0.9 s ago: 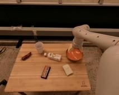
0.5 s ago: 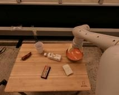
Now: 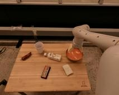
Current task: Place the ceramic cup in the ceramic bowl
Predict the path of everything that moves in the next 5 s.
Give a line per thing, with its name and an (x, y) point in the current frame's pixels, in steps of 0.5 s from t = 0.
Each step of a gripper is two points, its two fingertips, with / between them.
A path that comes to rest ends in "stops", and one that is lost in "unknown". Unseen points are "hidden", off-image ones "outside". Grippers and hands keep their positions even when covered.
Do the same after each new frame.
robot's right gripper: (69, 51)/(81, 51) (69, 51)/(81, 51) (69, 51)/(81, 51) (69, 51)/(81, 51) (66, 51)/(78, 50) (55, 47)/(67, 45) (46, 46)/(57, 43) (44, 46)/(55, 42) (45, 46)/(56, 42) (44, 45)/(54, 41) (41, 44)/(51, 39)

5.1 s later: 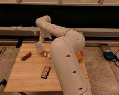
translucent white cup: (39, 48) (39, 48) (40, 48) (40, 47) (42, 42) (48, 39) (59, 42) (66, 45) (70, 49) (73, 53) (74, 53)
robot's right gripper: (41, 44)/(50, 39) (40, 45)/(49, 40) (40, 46)/(48, 43) (43, 45)/(44, 45) (44, 40)/(44, 40) (52, 37)/(53, 37) (64, 40)/(64, 40) (74, 45)/(75, 45) (75, 49)/(79, 50) (72, 50)/(82, 52) (71, 50)/(82, 51)

